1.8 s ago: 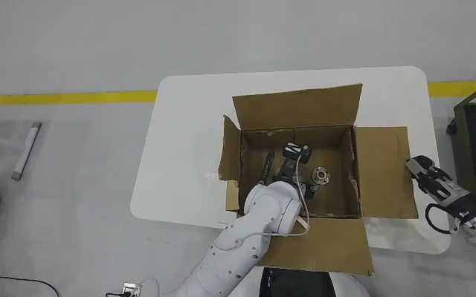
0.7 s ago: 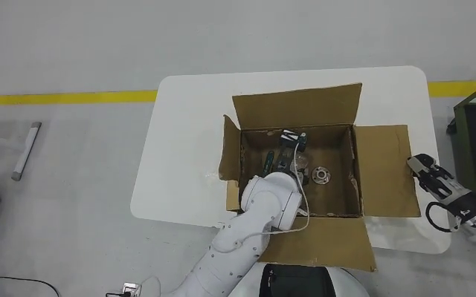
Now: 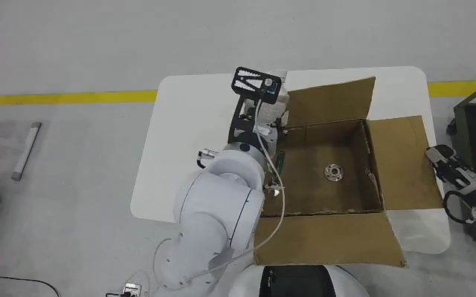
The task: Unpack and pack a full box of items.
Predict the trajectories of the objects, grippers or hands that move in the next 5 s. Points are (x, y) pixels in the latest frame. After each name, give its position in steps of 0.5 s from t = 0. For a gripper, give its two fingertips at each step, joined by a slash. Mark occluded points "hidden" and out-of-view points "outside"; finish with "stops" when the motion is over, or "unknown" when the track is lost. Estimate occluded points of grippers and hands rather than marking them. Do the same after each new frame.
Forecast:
clear plastic bottle: (271, 107) (193, 94) (188, 153) (197, 185) (208, 192) (210, 192) (210, 192) hidden hidden (210, 192) (210, 192)
robot's left gripper: (253, 104)/(286, 114) (177, 97)/(212, 101) (167, 157)/(193, 157) (185, 185)/(207, 185) (185, 185)/(222, 186) (174, 155)/(226, 157) (196, 119)/(259, 137) (191, 137)/(244, 155) (194, 135)/(246, 151) (188, 125)/(245, 137) (174, 122)/(232, 130)
robot's right gripper: (427, 148)/(427, 148) (418, 150)/(425, 150) (416, 152)/(442, 155) (418, 152)/(445, 156) (418, 152)/(442, 155) (413, 152)/(417, 152) (413, 153)/(414, 153) (410, 154)/(410, 154) (413, 151)/(415, 151) (407, 147)/(474, 106) (328, 174)/(372, 127)

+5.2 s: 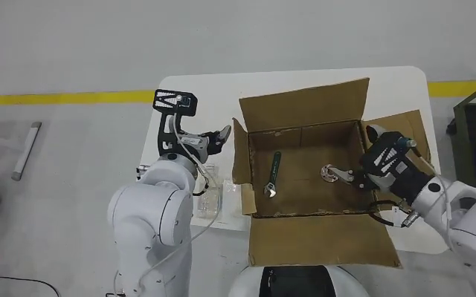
robot's left gripper: (174, 122)/(232, 130) (153, 126)/(210, 125) stops
robot's right gripper: (327, 174)/(370, 128) (315, 191)/(351, 147) (304, 188)/(337, 149) (304, 188)/(337, 149) (309, 193)/(340, 157) (304, 191)/(336, 158) (307, 188)/(332, 164) (301, 189)/(322, 167) (306, 185)/(323, 167) (311, 182)/(325, 168) (310, 183)/(322, 171)

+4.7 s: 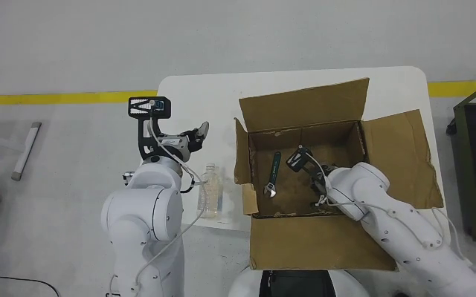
round metal flange: hidden hidden hidden hidden (379, 140) (424, 147) (451, 163) hidden hidden hidden (417, 212)
robot's right gripper: (311, 182)/(324, 169) (311, 182)/(320, 173) (312, 176)/(316, 171) (324, 147)/(331, 142) (373, 136)/(382, 131) (433, 134)/(444, 131) (436, 170)/(446, 168) (428, 195)/(438, 195) (429, 203)/(438, 203) (413, 206)/(427, 206) (436, 186)/(467, 185)

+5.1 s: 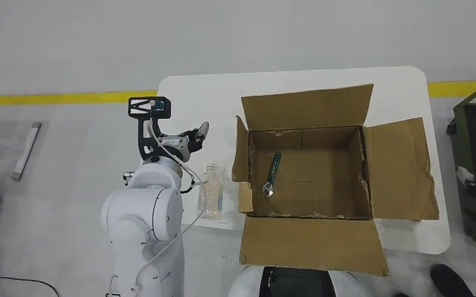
robot's left gripper: (153, 126)/(210, 125) (153, 126)/(210, 125) (144, 126)/(201, 121) (138, 125)/(196, 119) stops
robot's right gripper: (453, 170)/outside (404, 119)/(405, 119) (323, 145)/(323, 145) (317, 149)/(317, 149) (283, 151)/(286, 151) (273, 158)/(286, 158) (260, 161)/(302, 162) (262, 162)/(295, 163) (265, 163)/(289, 163) (267, 163)/(285, 163) (276, 164)/(277, 164)

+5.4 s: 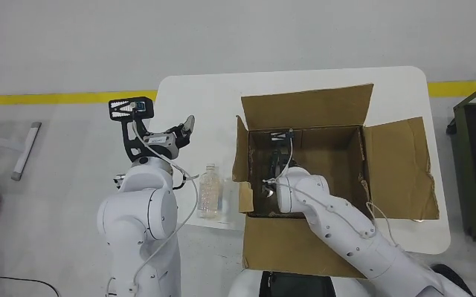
open cardboard box: (308, 173) (308, 173) (307, 172) (306, 171) (306, 171) (305, 168) (304, 167) stops
robot's right gripper: (282, 164)/(283, 164) (263, 170)/(296, 168) (255, 169)/(298, 164) (256, 171)/(298, 164) (260, 172)/(302, 166) (258, 170)/(299, 164) (261, 177)/(303, 168) (259, 173)/(303, 167) (261, 172)/(303, 166) (271, 178)/(313, 172) (275, 173)/(317, 161)

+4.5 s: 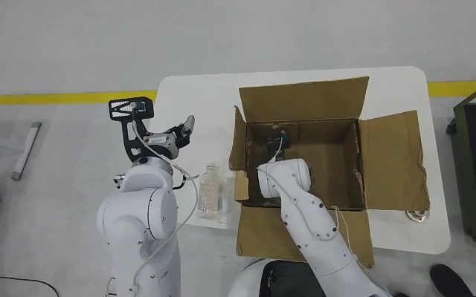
robot's right gripper: (271, 178)/(313, 172) (275, 173)/(317, 161) (267, 177)/(307, 154) (270, 176)/(308, 154) (281, 173)/(295, 161) (277, 173)/(291, 160) (273, 175)/(287, 162) (274, 175)/(287, 164) (280, 171)/(282, 170) (279, 166)/(280, 166) (316, 155)/(317, 155)

